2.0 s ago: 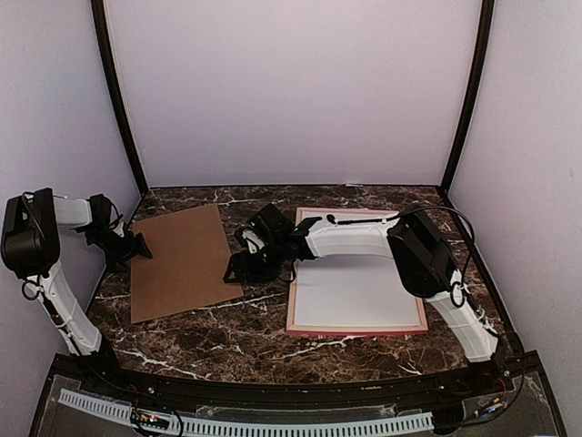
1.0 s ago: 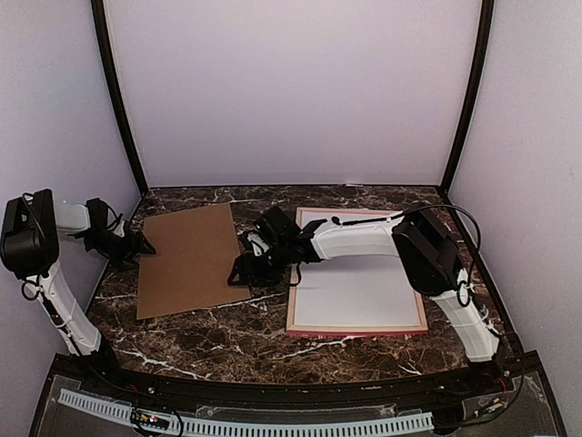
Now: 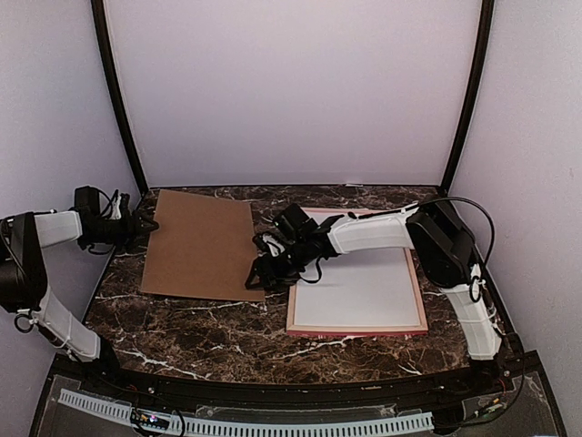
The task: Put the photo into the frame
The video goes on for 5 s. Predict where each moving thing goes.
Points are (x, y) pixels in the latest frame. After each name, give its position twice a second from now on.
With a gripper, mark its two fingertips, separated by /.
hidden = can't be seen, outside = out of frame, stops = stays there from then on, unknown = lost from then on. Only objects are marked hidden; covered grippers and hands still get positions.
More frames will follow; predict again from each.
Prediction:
brown backing board: (204, 244) (205, 237) (204, 236) (198, 228) (201, 230) (214, 243) (219, 248) (221, 248) (225, 246) (234, 244) (248, 243)
robot's left gripper: (151, 237)/(159, 226) (163, 235)/(166, 228) (161, 231)/(162, 230) (150, 215)/(150, 214) (159, 216)/(160, 215) (174, 223)/(175, 222) (181, 228)/(182, 227) (183, 229)/(184, 229) (192, 222)/(200, 216) (214, 220)/(226, 211) (235, 217)/(247, 208)
robot's right gripper: (247, 288)/(264, 288) (246, 292)/(261, 291) (245, 292)/(261, 291) (257, 274)/(274, 274) (270, 270)/(288, 271) (255, 267)/(273, 272) (249, 272)/(266, 279) (249, 276)/(266, 283) (247, 278)/(265, 284) (255, 278)/(272, 285) (265, 231)/(282, 240)

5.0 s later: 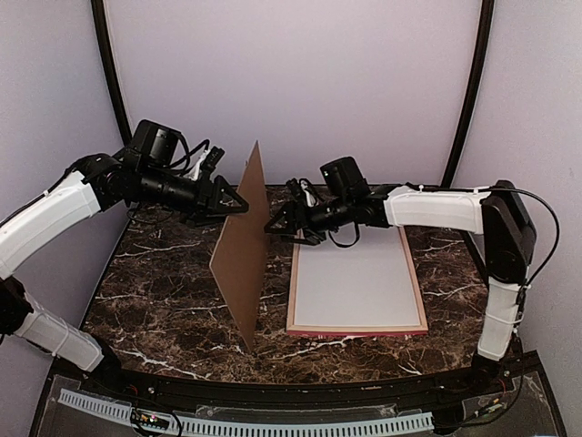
brown backing board: (248, 243) (254, 242) (257, 243) (259, 243) (267, 241) (274, 242) (278, 255) (283, 269) (282, 271) (286, 270) (314, 259)
robot's left gripper: (235, 217)/(247, 208) (245, 217)/(258, 209) (253, 221)/(266, 213) (256, 220)/(269, 212) (254, 215)/(271, 205) (237, 223)/(255, 214) (232, 267)/(251, 259) (236, 283)/(255, 277) (231, 287)/(251, 281) (218, 275)/(238, 267) (219, 265)/(239, 256)
robot's right gripper: (265, 231)/(282, 240) (262, 198)/(277, 209) (259, 186)/(273, 199) (259, 186)/(272, 199) (261, 190)/(275, 203) (269, 193)/(284, 205) (286, 206)/(302, 217) (306, 235)/(319, 244) (314, 246)/(318, 249) (320, 251)/(321, 252) (354, 230)/(355, 231)

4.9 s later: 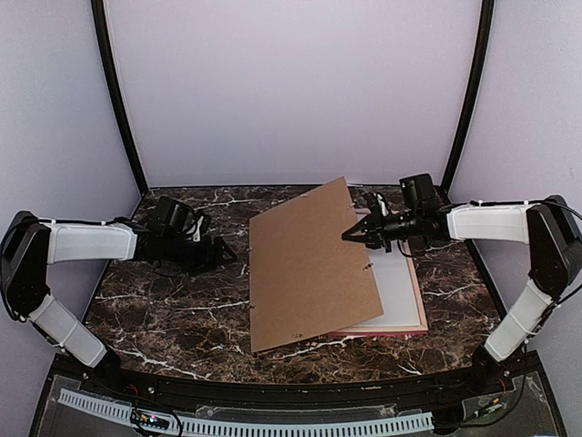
brown backing board: (306, 262) (343, 247) (367, 239) (382, 235) (383, 236) (383, 238) (383, 239) (378, 245) (364, 248) (349, 252) (337, 259)
wooden picture frame with white photo sheet: (352, 268) (352, 268) (352, 268) (352, 268) (352, 268) (352, 268) (345, 272) (330, 279) (318, 281) stops
robot's left gripper: (217, 267)/(236, 259) (241, 254)/(259, 245) (274, 261)/(292, 256) (285, 267)/(300, 265) (290, 266)/(301, 264) (290, 265)/(298, 264) (285, 266)/(291, 265) (265, 276)/(271, 274) (250, 283)/(255, 281) (244, 282)/(259, 276) (242, 240)/(266, 233)
robot's right gripper: (344, 237)/(344, 238) (383, 225)/(383, 226) (419, 221)/(420, 222) (426, 217)/(427, 218) (428, 219)/(428, 220) (427, 220)/(428, 221) (428, 221)/(428, 222) (420, 227)/(421, 228) (408, 227)/(408, 228) (390, 231)/(390, 232) (379, 239)/(379, 240)

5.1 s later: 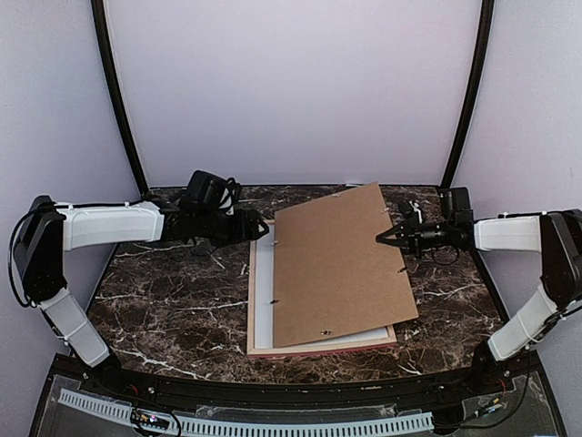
robot's left gripper: (244, 236)/(268, 230) (261, 237)/(285, 236) (267, 242)/(290, 242) (271, 245)/(291, 244) (268, 253)/(288, 252) (267, 251)/(287, 249) (263, 245)/(285, 243) (263, 271)/(286, 274) (264, 287)/(288, 294) (264, 293)/(288, 301) (267, 299)/(292, 308)

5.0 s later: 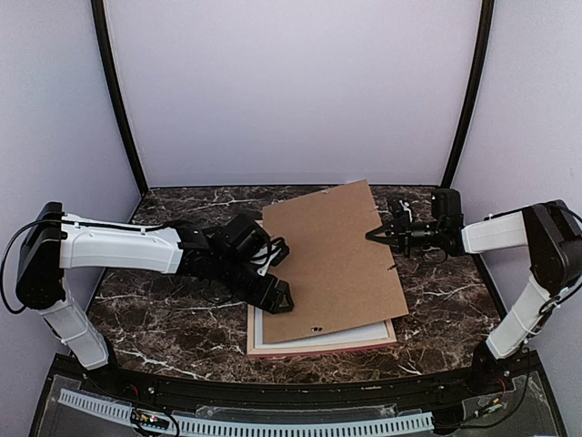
brown backing board: (325, 258) (325, 258) (324, 264) (322, 269) (321, 268) (319, 268) (317, 269) (316, 269) (315, 270) (315, 272) (315, 274)
robot's left gripper: (267, 299)/(292, 308) (262, 291)/(289, 301) (245, 248)/(274, 254) (236, 242)/(266, 246) (237, 249)/(267, 253) (235, 249)/(265, 253) (233, 251)/(264, 255) (233, 251)/(264, 256) (232, 253)/(263, 258) (234, 258)/(265, 262) (235, 261)/(266, 265)
robot's right gripper: (367, 237)/(367, 238) (367, 238)/(367, 239) (364, 247)/(364, 248) (363, 249)/(363, 250) (362, 247)/(362, 248) (360, 247)/(360, 249) (357, 249)/(357, 251) (354, 250)/(355, 252) (354, 252)/(354, 253) (354, 255)/(355, 258) (351, 258)/(358, 267)

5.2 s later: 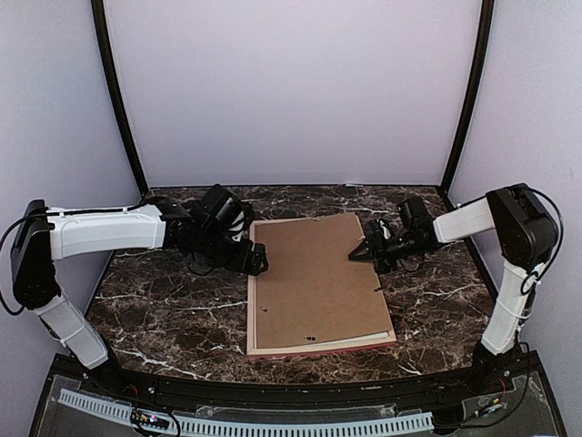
robot's left gripper: (236, 262)/(266, 267) (237, 266)/(267, 272) (235, 268)/(266, 273) (233, 265)/(263, 269) (237, 271)/(266, 274) (242, 275)/(266, 277) stops
robot's right gripper: (350, 257)/(359, 267) (348, 260)/(361, 268) (349, 260)/(364, 266) (352, 257)/(369, 262) (358, 256)/(376, 260) (363, 264)/(379, 268) (363, 263)/(377, 266) (360, 266)/(375, 269) (353, 273)/(366, 275) (355, 272)/(371, 274) (371, 280)/(388, 280)

